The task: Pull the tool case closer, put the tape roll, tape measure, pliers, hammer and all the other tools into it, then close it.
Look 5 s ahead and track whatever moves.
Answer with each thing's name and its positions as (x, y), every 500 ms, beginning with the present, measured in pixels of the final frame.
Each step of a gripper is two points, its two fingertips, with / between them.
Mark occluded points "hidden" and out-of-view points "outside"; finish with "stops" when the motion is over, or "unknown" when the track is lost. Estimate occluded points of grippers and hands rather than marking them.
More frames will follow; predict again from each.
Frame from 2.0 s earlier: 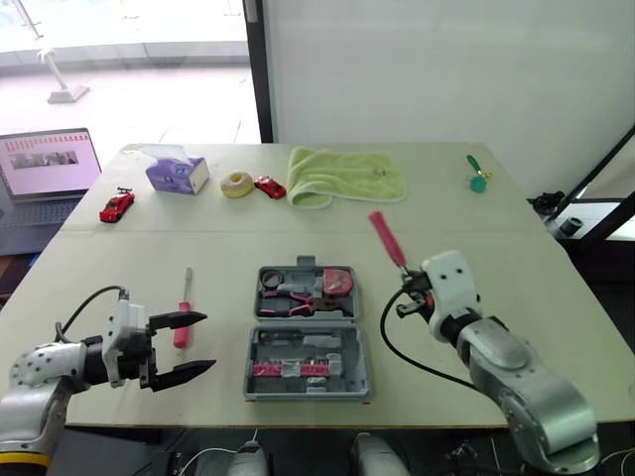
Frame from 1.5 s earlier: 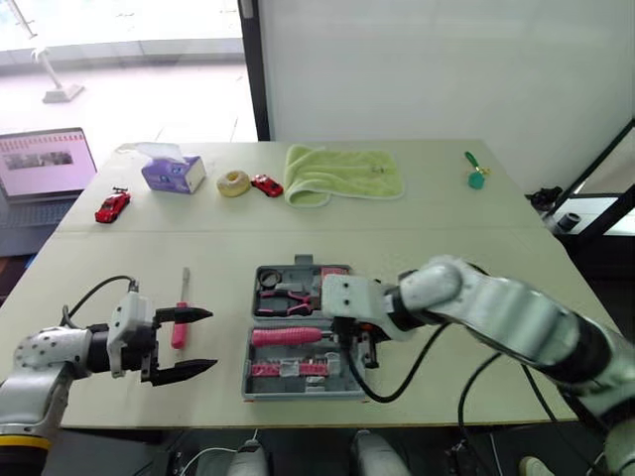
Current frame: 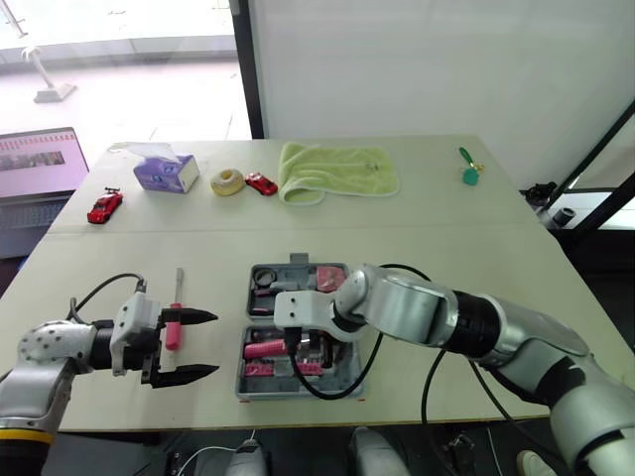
left gripper: (218, 317)/(219, 367) (217, 319)/(219, 369) (217, 319)/(219, 369) (216, 320)/(218, 369) (215, 320)/(218, 368) (215, 318)/(219, 367) (215, 317)/(219, 366) (211, 313)/(219, 358) (207, 308)/(219, 350) (133, 315)/(154, 349) (101, 332)/(126, 362)
right gripper: (311, 341)/(311, 350) (306, 345)/(306, 354) (295, 341)/(296, 350) (294, 339)/(295, 349) (297, 341)/(298, 350) (296, 342)/(297, 350) (296, 343)/(297, 350) (302, 320)/(306, 330) (309, 296)/(315, 310) (472, 321)/(447, 340) (518, 332)/(482, 354)

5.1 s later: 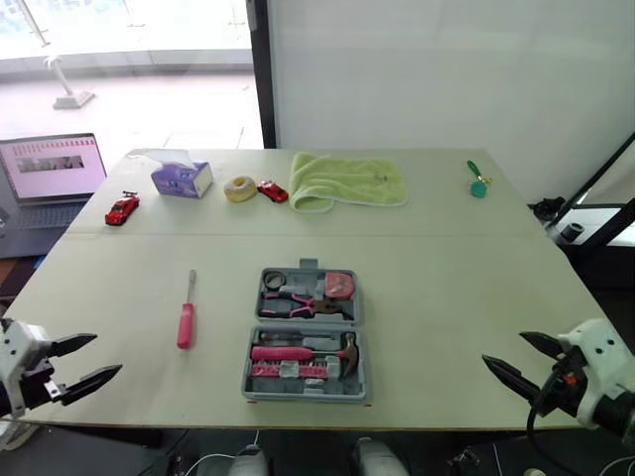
pink-handled screwdriver: (187, 313) (188, 313) (189, 313) (190, 312) (192, 311) (194, 310) (193, 310) (196, 308) (222, 311) (275, 362) (295, 379)
left gripper: (97, 336)/(123, 365) (129, 327)/(155, 344) (160, 319)/(186, 322) (180, 314)/(205, 311) (184, 316)/(203, 314) (189, 317)/(202, 317) (198, 311)/(212, 311) (201, 310)/(213, 312) (235, 305)/(239, 311) (287, 361)/(288, 369) (302, 378)/(303, 387)
right gripper: (519, 333)/(482, 355) (463, 319)/(433, 350) (408, 306)/(383, 345) (374, 297)/(353, 342) (372, 297)/(352, 341) (371, 297)/(350, 339) (373, 296)/(352, 339) (377, 295)/(356, 339) (386, 302)/(370, 349) (395, 323)/(390, 380) (398, 327)/(395, 388)

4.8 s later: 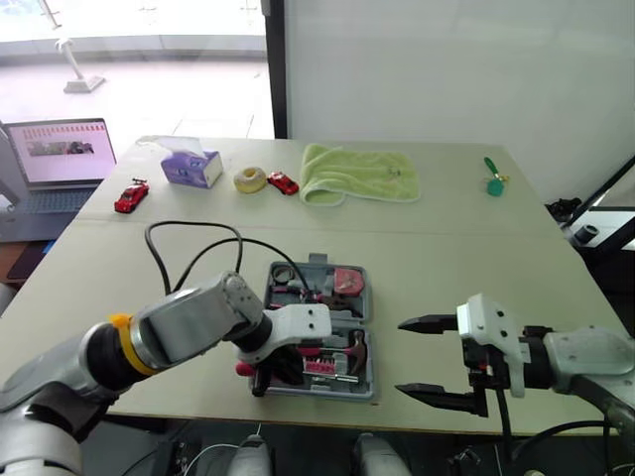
pink-handled screwdriver: (293, 374) (299, 386) (307, 383) (309, 379) (311, 377) (309, 375) (309, 375) (308, 376) stops
left gripper: (300, 373)/(301, 382) (307, 385)/(308, 395) (314, 382)/(315, 392) (315, 378)/(316, 387) (314, 370)/(314, 419) (303, 358)/(303, 365) (305, 365)/(305, 370) (301, 375)/(301, 380) (298, 374)/(298, 378) (278, 342)/(278, 346) (262, 317)/(262, 321)
right gripper: (398, 326)/(395, 387) (398, 329)/(396, 389) (396, 338)/(394, 399) (397, 342)/(394, 402) (395, 337)/(391, 396) (390, 338)/(386, 397) (391, 337)/(386, 396) (390, 343)/(385, 400) (389, 342)/(384, 393) (379, 328)/(378, 354) (368, 318)/(371, 322)

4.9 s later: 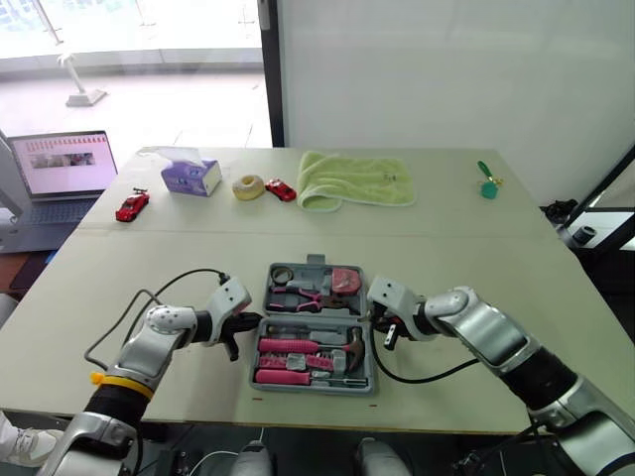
pink-handled hammer: (312, 348) (309, 354) (301, 376) (302, 376) (303, 376) (303, 376) (303, 376) (301, 376) stops
pink-handled screwdriver: (307, 379) (305, 388) (297, 412) stops
grey tool case: (313, 329) (311, 335) (303, 355) (304, 355) (305, 355) (305, 355) (305, 355) (303, 355) (300, 355) stops
black tape roll: (282, 275) (277, 281) (269, 295) (270, 295) (271, 295) (271, 295) (271, 295) (269, 295) (265, 296) (262, 295) (257, 294)
pink tape measure: (345, 282) (341, 286) (336, 299) (338, 299) (338, 299) (338, 299) (338, 299) (337, 299) (334, 299) stops
pink and black pliers: (308, 301) (304, 306) (296, 322) (297, 322) (298, 322) (298, 322) (298, 322) (296, 323) (294, 323) stops
left gripper: (262, 316)/(262, 320) (264, 321)/(263, 324) (256, 339)/(255, 342) (234, 340)/(233, 343) (245, 354)/(244, 358) (278, 382)/(277, 387) (283, 391)/(283, 395) (282, 392)/(282, 396) (281, 394)/(281, 398) stops
right gripper: (371, 317)/(374, 322) (356, 318)/(358, 323) (349, 337)/(351, 342) (367, 330)/(369, 335) (369, 324)/(370, 329) (355, 318)/(355, 322) (342, 305)/(342, 309) (336, 299)/(336, 303) (331, 298)/(331, 302) (325, 288)/(325, 292) (325, 280)/(326, 284)

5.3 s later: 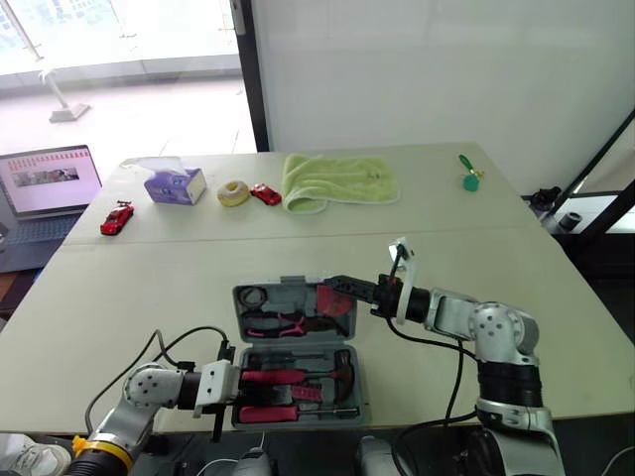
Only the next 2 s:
grey tool case: (298, 354) (298, 360) (298, 374) (300, 385) (301, 384)
black tape roll: (252, 297) (249, 308) (248, 321) hidden hidden
pink tape measure: (333, 299) (336, 311) (340, 323) hidden hidden
left gripper: (278, 395)/(278, 399) (244, 390)/(244, 395) (194, 379)/(194, 383) (187, 346)/(187, 350) (195, 326)/(195, 330)
right gripper: (323, 280)/(324, 284) (328, 285)/(325, 292) (366, 301)/(353, 324) (418, 314)/(400, 359) (434, 312)/(420, 366)

